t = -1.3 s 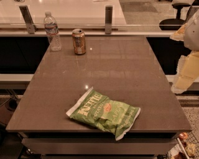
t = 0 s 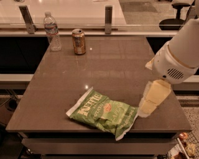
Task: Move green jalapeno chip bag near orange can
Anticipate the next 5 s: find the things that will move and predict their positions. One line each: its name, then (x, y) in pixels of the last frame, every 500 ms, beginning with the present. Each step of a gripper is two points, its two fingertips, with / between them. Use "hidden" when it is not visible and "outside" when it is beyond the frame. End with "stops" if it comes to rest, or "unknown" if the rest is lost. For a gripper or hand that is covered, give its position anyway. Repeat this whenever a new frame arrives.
green jalapeno chip bag: (104, 113) (104, 113) (104, 113) (104, 113) (104, 111) (106, 112) (106, 112) (111, 106) (120, 85) (130, 63) (139, 49)
white robot gripper with yellow fingers: (142, 115)/(146, 66) (122, 121)/(130, 73) (102, 127)/(114, 81) (88, 129)/(102, 90) (89, 122)/(99, 101) (91, 118)/(96, 107) (91, 116)/(95, 109) (96, 109)/(99, 103) (105, 89)/(108, 83) (114, 68)/(117, 62) (122, 53)/(125, 48)

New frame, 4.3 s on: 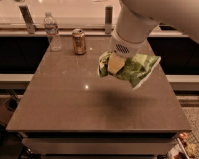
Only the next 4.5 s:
green jalapeno chip bag: (127, 67) (136, 53) (137, 44) (131, 35) (127, 32) (124, 32) (117, 33) (114, 35) (112, 36) (112, 36)
white robot gripper with yellow fingers: (112, 72)/(114, 66) (120, 58)/(122, 52) (122, 48)/(125, 43) (117, 40)/(120, 34) (114, 36)/(117, 31) (111, 36)/(113, 31) (105, 36)/(108, 32) (103, 38)/(106, 34) (102, 39)/(104, 34) (101, 39)/(104, 34)

